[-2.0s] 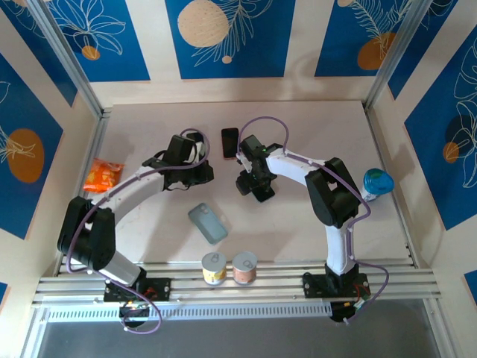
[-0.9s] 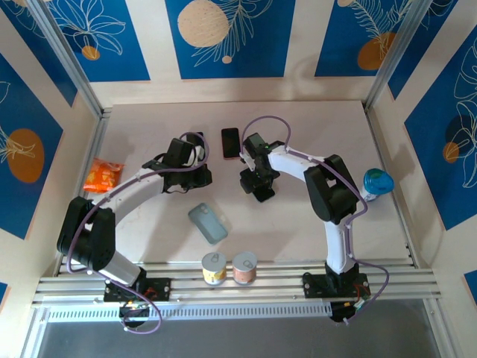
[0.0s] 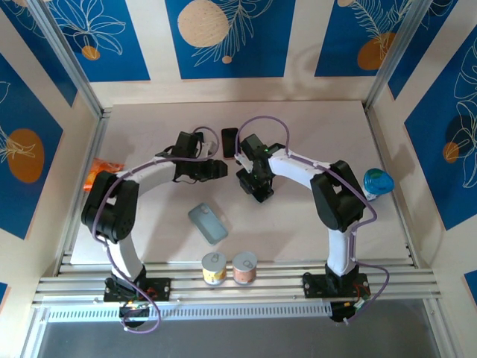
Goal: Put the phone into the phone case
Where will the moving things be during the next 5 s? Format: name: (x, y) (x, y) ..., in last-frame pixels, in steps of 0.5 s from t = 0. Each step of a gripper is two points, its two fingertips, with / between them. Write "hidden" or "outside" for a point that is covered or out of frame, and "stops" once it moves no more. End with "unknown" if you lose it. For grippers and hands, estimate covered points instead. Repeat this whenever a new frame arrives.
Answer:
black smartphone: (256, 184) (253, 184) (251, 185) (250, 185) (249, 184) (247, 184) (241, 168) (242, 168) (241, 167) (241, 165) (245, 168)
robot's left gripper: (219, 175)/(228, 173) (229, 175)/(237, 172) (234, 173)/(240, 170) (235, 174)/(240, 172) (238, 173)/(240, 172) (238, 175)/(239, 174) (228, 158)/(229, 158) (230, 165)/(231, 165) (230, 163)/(230, 162) (228, 163)/(229, 161) (224, 171)/(230, 167)
robot's right gripper: (249, 187)/(260, 178) (244, 188)/(256, 178) (243, 187)/(255, 178) (242, 185)/(254, 176) (242, 185)/(253, 176) (239, 185)/(256, 174) (260, 179)/(274, 185) (252, 170)/(258, 176) (248, 171)/(252, 176) (250, 169)/(252, 172) (253, 170)/(253, 170)

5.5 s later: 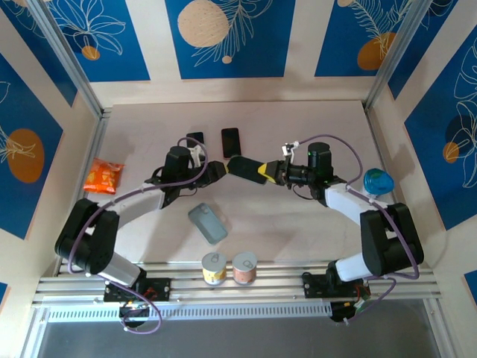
black smartphone: (248, 170) (268, 163) (267, 165) (269, 165) (265, 177) (240, 203) (231, 204) (224, 206) (221, 207) stops
light blue phone case: (208, 223) (208, 223) (208, 223) (224, 213) (227, 210) (227, 210) stops
robot's left gripper: (221, 174)/(228, 170) (216, 205)/(216, 205) (221, 231)/(221, 231) (240, 216)/(241, 216) (237, 190)/(237, 190) (203, 193)/(208, 190) (202, 196)/(208, 193) (201, 198)/(208, 194) stops
robot's right gripper: (260, 170)/(260, 171) (279, 165)/(279, 166) (279, 167)/(279, 167) (283, 166)/(283, 167) (276, 177)/(277, 177) (249, 204)/(250, 204) (239, 207)/(240, 208) (235, 204)/(236, 204) (232, 206)/(232, 206) stops

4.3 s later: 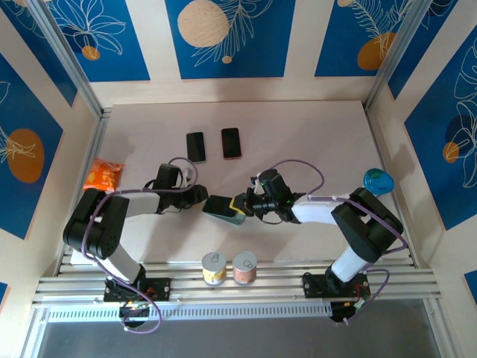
robot's left gripper: (202, 199)/(208, 196) (203, 200)/(209, 196) (205, 201)/(211, 198) (203, 204)/(210, 200) (209, 205)/(215, 202) (210, 203)/(216, 200) (210, 201)/(217, 197) (215, 194)/(221, 190) stops

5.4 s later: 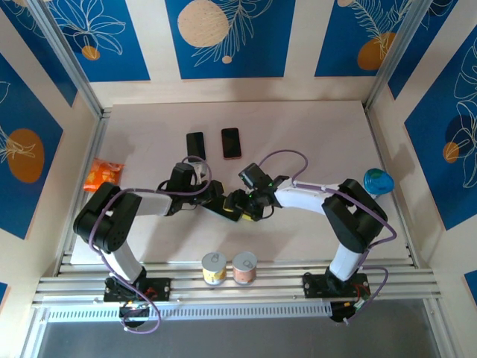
robot's left gripper: (219, 194)/(225, 191) (218, 194)/(224, 190) (213, 190)/(220, 187) (212, 193)/(219, 190) (205, 193)/(212, 190) stops
robot's right gripper: (228, 209)/(243, 215) (245, 219)/(248, 220) (241, 221)/(241, 221) (236, 219)/(236, 219) (235, 219)/(235, 219) (232, 218)/(232, 218) (232, 217)/(232, 217) (231, 219)/(231, 219) (232, 220)/(232, 220) (231, 222)/(231, 222) (237, 211)/(237, 211)

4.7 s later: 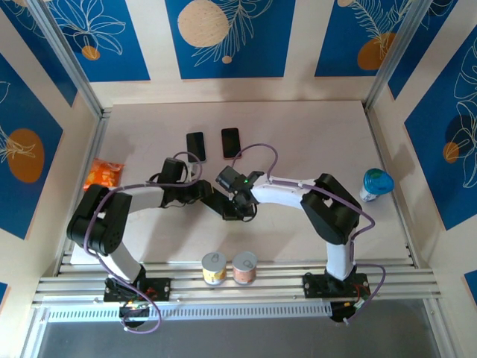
black smartphone: (221, 202) (221, 201) (222, 201) (223, 200) (225, 199) (228, 198) (233, 195) (243, 188) (252, 178) (259, 157) (262, 146)
light blue phone case: (221, 203) (221, 202) (222, 202) (223, 201) (225, 200) (228, 199) (233, 196) (243, 188) (252, 179) (259, 158) (262, 147)
robot's left gripper: (206, 196)/(213, 192) (206, 196)/(213, 192) (204, 199)/(211, 195) (203, 198)/(210, 195) (212, 190)/(218, 186) (217, 182)/(223, 178) (207, 181)/(213, 178) (202, 185)/(208, 181) (199, 185)/(205, 181) (194, 185)/(201, 181) (187, 188)/(197, 183)
robot's right gripper: (231, 220)/(231, 220) (245, 203)/(245, 203) (242, 200)/(242, 200) (241, 201)/(241, 201) (248, 205)/(248, 205) (241, 210)/(241, 210) (234, 210)/(234, 210) (242, 200)/(242, 200) (257, 192)/(257, 192) (264, 170)/(264, 170) (261, 155)/(265, 158)

